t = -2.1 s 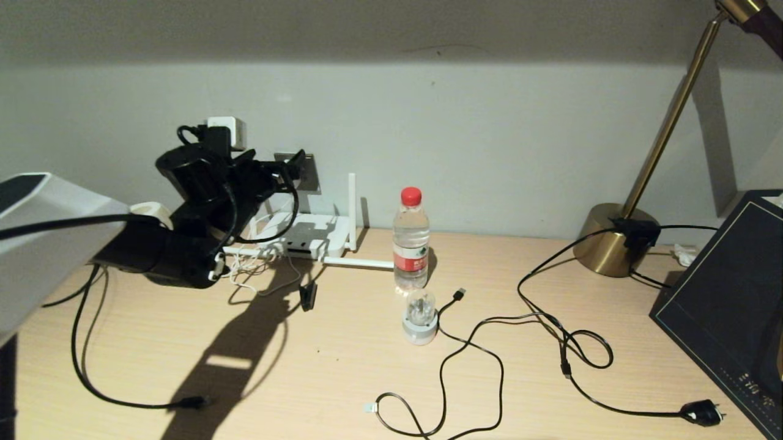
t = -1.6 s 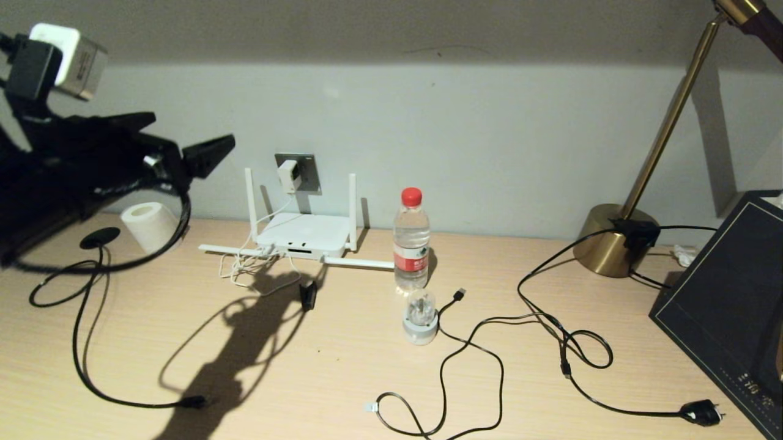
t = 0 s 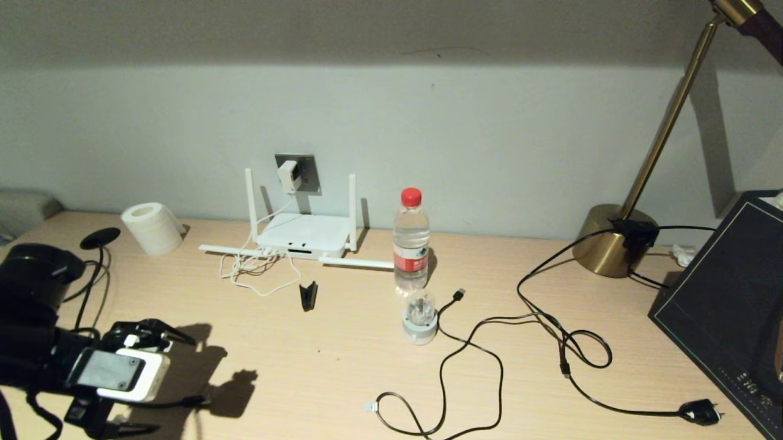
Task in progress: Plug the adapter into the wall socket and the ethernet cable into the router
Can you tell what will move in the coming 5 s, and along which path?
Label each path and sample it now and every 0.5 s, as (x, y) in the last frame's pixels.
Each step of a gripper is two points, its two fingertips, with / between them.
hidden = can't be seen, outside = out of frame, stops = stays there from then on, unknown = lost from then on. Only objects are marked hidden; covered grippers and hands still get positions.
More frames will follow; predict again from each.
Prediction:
black ethernet cable: (81, 328) (81, 328) (81, 328) (82, 328) (83, 328) (87, 325) (110, 300) (132, 281) (138, 275) (153, 251) (172, 245)
robot's left gripper: (188, 344)/(153, 425) (206, 350)/(167, 425) (207, 364)/(166, 439) (203, 379)/outside (185, 417)/(183, 420) (181, 399)/(180, 402) (245, 297)/(245, 300) (266, 283)/(266, 286) (271, 267)/(271, 271) (307, 224)/(307, 228) (347, 206)/(347, 210)
robot's right gripper: outside outside outside outside outside outside outside outside outside outside (649, 293)/(649, 292)

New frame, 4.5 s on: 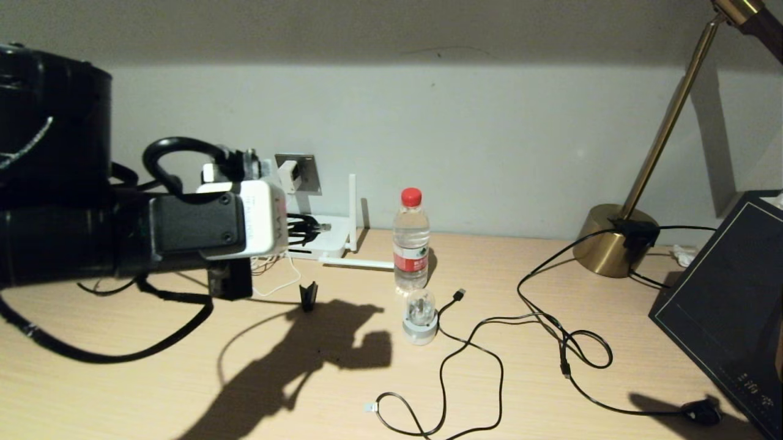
black ethernet cable: (155, 249) (174, 245) (191, 240) (203, 236) (215, 231) (223, 230) (224, 233) (221, 237) (221, 237) (228, 237) (233, 238)
robot's left gripper: (312, 222)/(312, 226) (348, 207)/(348, 210) (353, 210)/(353, 214) (374, 212)/(374, 215) (395, 190)/(396, 194) (410, 193)/(410, 196) (412, 202)/(412, 206) (417, 206)/(418, 210) (420, 207)/(420, 211) (424, 206)/(424, 210) (427, 207)/(427, 211)
robot's right gripper: outside (638, 290)/(637, 289) (474, 240)/(475, 240) (419, 234)/(420, 234) (428, 219)/(446, 219) (429, 214)/(466, 215) (410, 207)/(456, 210) (403, 205)/(453, 209) (411, 203)/(451, 206) (430, 205)/(434, 205) (430, 210)/(433, 210)

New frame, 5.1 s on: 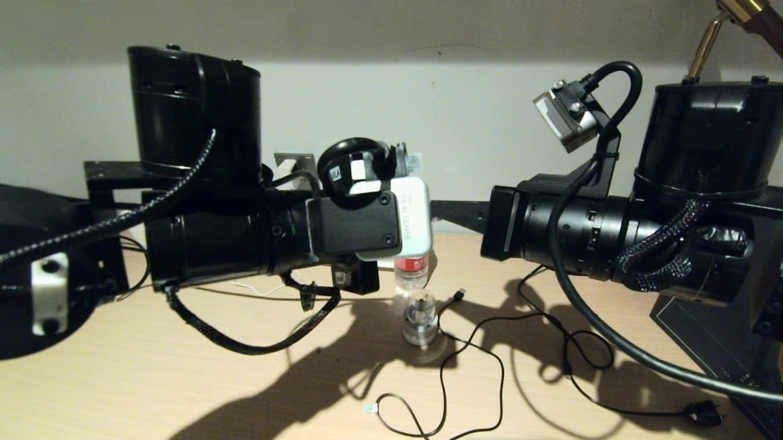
black ethernet cable: (234, 238) (235, 244) (240, 250) (258, 242) (208, 298) (163, 310) (154, 286) (154, 279) (153, 275) stops
robot's left gripper: (427, 207)/(428, 212) (422, 179)/(429, 242) (373, 169)/(388, 262) (397, 142)/(420, 250) (416, 122)/(435, 239) (419, 116)/(438, 232) (278, 212)/(301, 288) (245, 253)/(253, 315) (256, 277)/(263, 328) (266, 286)/(273, 332) (269, 275)/(277, 319)
robot's right gripper: (429, 210)/(432, 210) (430, 211)/(433, 211) (441, 193)/(444, 195) (466, 178)/(467, 184) (482, 164)/(482, 168) (476, 175)/(476, 177) (509, 224)/(510, 226) (557, 275)/(557, 276) (596, 298)/(596, 299) (601, 312)/(601, 313) (603, 316)/(603, 317)

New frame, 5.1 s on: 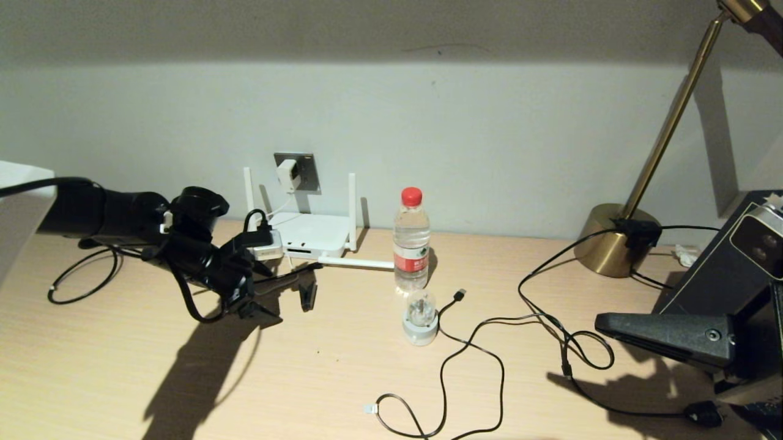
robot's left gripper: (270, 273)/(278, 317) (272, 274)/(281, 316) (273, 274)/(281, 316) (273, 282)/(281, 324) (269, 294)/(275, 337) (264, 301)/(269, 348) (236, 350)/(228, 414) (228, 335)/(225, 403) (201, 279)/(208, 328) (202, 266)/(207, 312) (203, 264)/(205, 309)
robot's right gripper: (604, 318)/(603, 319) (614, 327)/(613, 328) (625, 331)/(625, 332) (642, 336)/(641, 337) (652, 338)/(652, 339) (664, 343)/(663, 344) (694, 346)/(692, 346) (720, 353)/(718, 354) (719, 370)/(717, 371) (696, 378)/(694, 378) (683, 394)/(681, 394)

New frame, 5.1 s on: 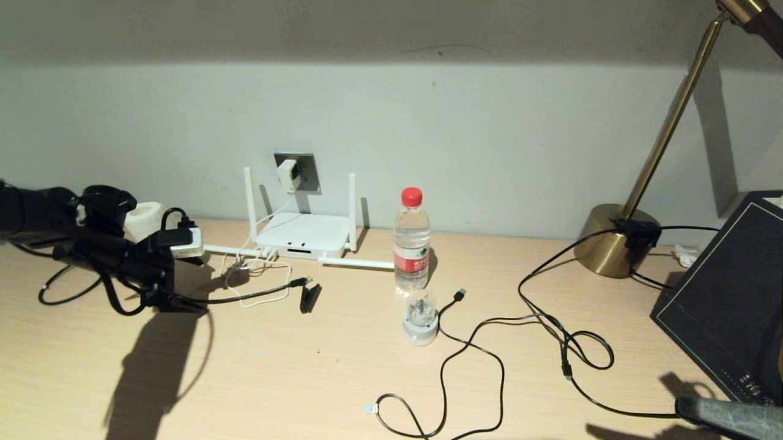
robot's left gripper: (203, 263)/(206, 307) (204, 259)/(207, 302) (206, 280)/(207, 323) (203, 310)/(197, 357) (186, 295)/(182, 345) (196, 281)/(195, 331) (207, 265)/(210, 311) (214, 270)/(216, 314) (214, 296)/(213, 344) (225, 319)/(215, 376) (218, 315)/(207, 377)
robot's right gripper: (684, 401)/(683, 401) (713, 421)/(711, 421) (732, 430)/(730, 430) (727, 437)/(726, 437) outside outside outside outside outside outside outside

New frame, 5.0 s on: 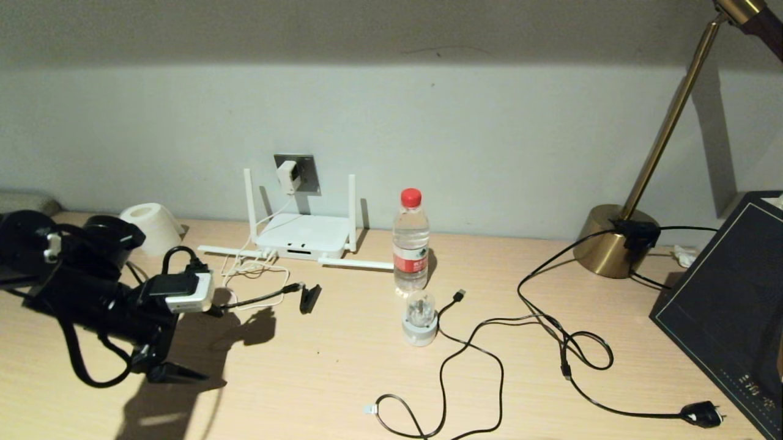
black ethernet cable: (139, 285) (139, 285) (139, 285) (139, 285) (137, 290) (130, 299) stops
robot's left gripper: (218, 315)/(207, 377) (217, 293)/(219, 339) (220, 298)/(223, 338) (220, 303)/(223, 344) (215, 321)/(216, 365) (221, 336)/(217, 387) (240, 335)/(233, 390) (233, 318)/(224, 374) (237, 292)/(224, 347) (263, 300)/(248, 354) (268, 308)/(252, 362)

